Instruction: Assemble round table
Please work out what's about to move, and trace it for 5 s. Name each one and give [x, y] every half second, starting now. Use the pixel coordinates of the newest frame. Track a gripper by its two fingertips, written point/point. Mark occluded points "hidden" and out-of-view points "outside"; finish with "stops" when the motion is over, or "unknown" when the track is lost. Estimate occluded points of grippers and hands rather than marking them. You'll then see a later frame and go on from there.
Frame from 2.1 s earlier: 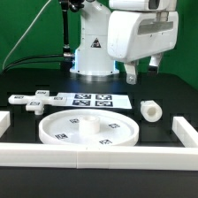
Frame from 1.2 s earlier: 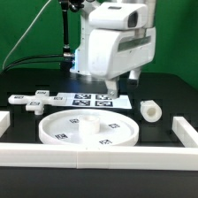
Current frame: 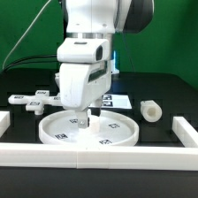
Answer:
white round tabletop: [89, 129] [89, 129] [89, 130] [99, 131] [115, 133] [123, 134] [129, 134] stops
gripper: [84, 127]/[94, 118] [83, 133]/[93, 123] [85, 131]/[91, 124] [100, 134]/[105, 127] [114, 136]/[118, 128] [124, 136]/[127, 128] [129, 136]/[132, 128] [127, 133]/[133, 121] [126, 107]/[139, 100] [126, 109]/[142, 103] [125, 103]/[153, 100]

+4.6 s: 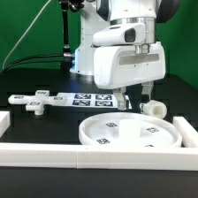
white cylindrical table leg: [153, 109] [153, 109] [153, 109] [153, 109] [153, 109] [153, 109] [153, 109] [153, 109] [153, 109] [154, 101] [156, 88]
gripper: [125, 109]/[143, 103] [129, 102]/[159, 98] [133, 102]/[165, 99] [155, 104]/[185, 103] [149, 97]/[178, 97] [145, 97]/[173, 98] [141, 104]/[169, 105] [142, 112]/[169, 113] [148, 112]/[165, 112] [148, 101]/[166, 101] [149, 86]/[168, 85]

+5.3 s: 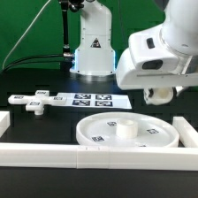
white cylindrical table leg: [158, 95] [154, 79] [153, 83] [151, 88] [144, 92] [137, 96] [134, 99] [134, 104] [135, 105] [133, 106] [132, 107]
gripper: [150, 97]/[169, 95] [146, 79]/[166, 77] [144, 77]/[165, 75] [142, 78]/[164, 77] [129, 89]/[150, 88] [128, 88]/[149, 87] [125, 89]/[146, 88] [125, 95]/[146, 95] [125, 96]/[147, 95] [120, 93]/[153, 92] [119, 74]/[154, 74]

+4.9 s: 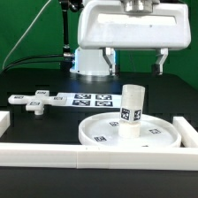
gripper: [118, 76]/[153, 75] [119, 77]/[153, 77] [119, 84]/[152, 82] [121, 86]/[153, 83] [119, 94]/[150, 90] [120, 97]/[145, 94] [123, 96]/[142, 94] [121, 97]/[143, 97] [124, 95]/[142, 99] [130, 95]/[142, 99] [134, 95]/[138, 100]

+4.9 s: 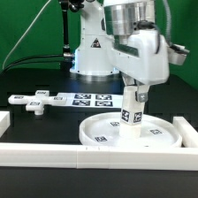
gripper: [133, 95]/[140, 100] [136, 95]/[132, 101] [139, 93]/[140, 102] [129, 95]/[146, 101] [117, 96]/[146, 98] [114, 98]/[148, 97] [116, 100]/[150, 96] [120, 101]/[148, 95] [126, 103]/[145, 95] [130, 103]/[139, 95] [132, 102]/[136, 96]

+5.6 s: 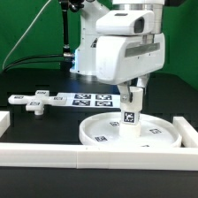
gripper: [128, 101]/[139, 97] [123, 100]/[142, 98] [120, 99]/[142, 99] [120, 98]/[139, 100] [127, 97]/[140, 102] [128, 97]/[139, 102] [122, 97]/[149, 103] [119, 99]/[153, 101] [116, 102]/[149, 100] [121, 104]/[147, 98] [129, 105]/[143, 97]

